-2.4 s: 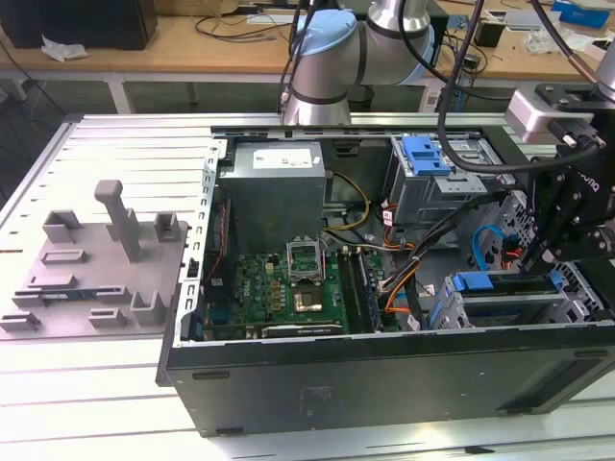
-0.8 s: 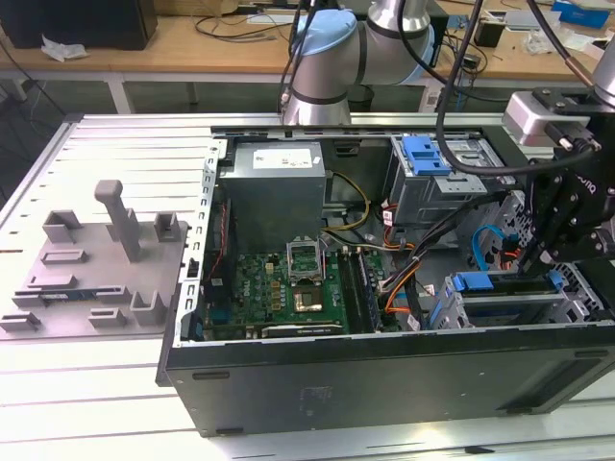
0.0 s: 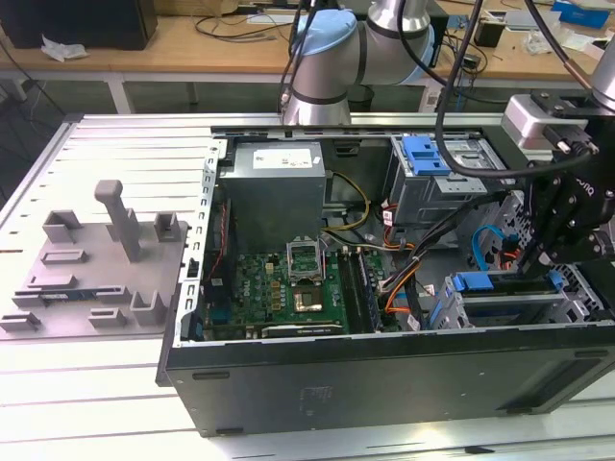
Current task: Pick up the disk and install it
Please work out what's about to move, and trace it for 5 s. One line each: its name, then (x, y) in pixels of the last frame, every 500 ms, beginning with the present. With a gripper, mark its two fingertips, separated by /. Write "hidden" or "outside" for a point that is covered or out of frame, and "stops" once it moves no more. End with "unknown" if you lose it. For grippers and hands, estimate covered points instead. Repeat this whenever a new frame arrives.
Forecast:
gripper: (526, 266)/(528, 271) (525, 267)/(528, 272) (525, 269)/(527, 274) (522, 273)/(525, 277) (523, 267)/(528, 276) (527, 252)/(538, 272) (530, 237)/(542, 256) stops

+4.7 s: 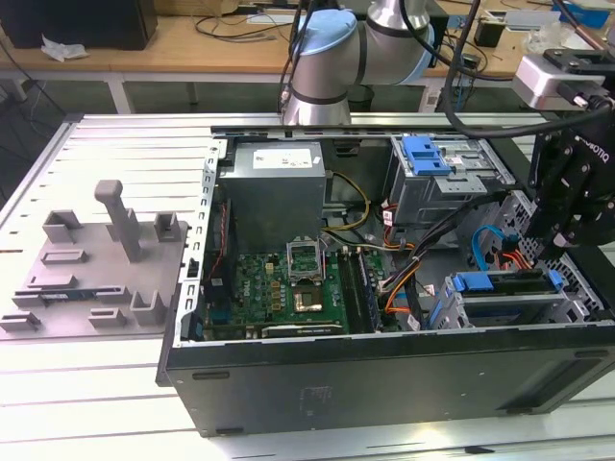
gripper: (530, 237)/(542, 256) (530, 237)/(542, 256) (528, 233)/(540, 251) (518, 229)/(529, 246) (508, 230)/(519, 247) (504, 230)/(515, 248) (504, 237)/(509, 245) (505, 238)/(509, 246) (506, 241)/(510, 248) stops

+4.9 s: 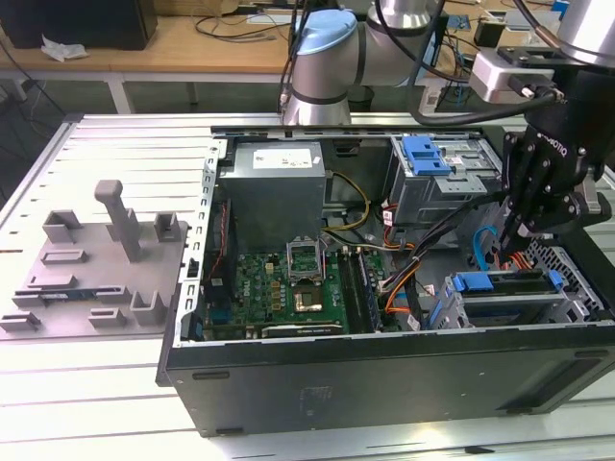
gripper: (506, 243)/(508, 247) (508, 245)/(510, 249) (514, 246)/(516, 250) (516, 250)/(519, 255) (519, 257)/(521, 262) stops

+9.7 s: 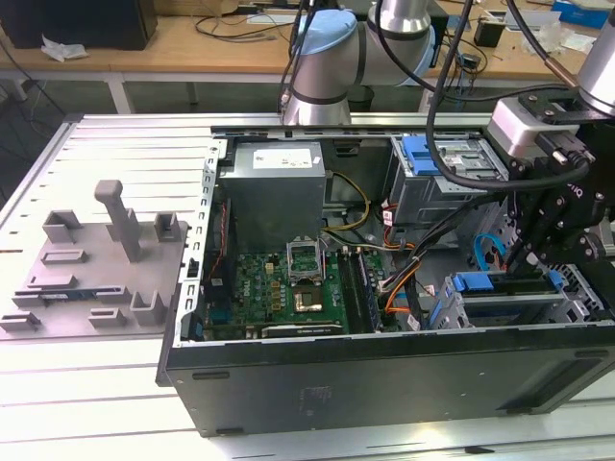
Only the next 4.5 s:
gripper: (512, 265)/(515, 270) (511, 266)/(514, 271) (510, 268)/(513, 272) (509, 269)/(512, 273) (509, 269)/(512, 274) (508, 266)/(514, 276) (510, 254)/(523, 274) (517, 244)/(530, 262) (529, 242)/(529, 243) (529, 242)/(529, 243)

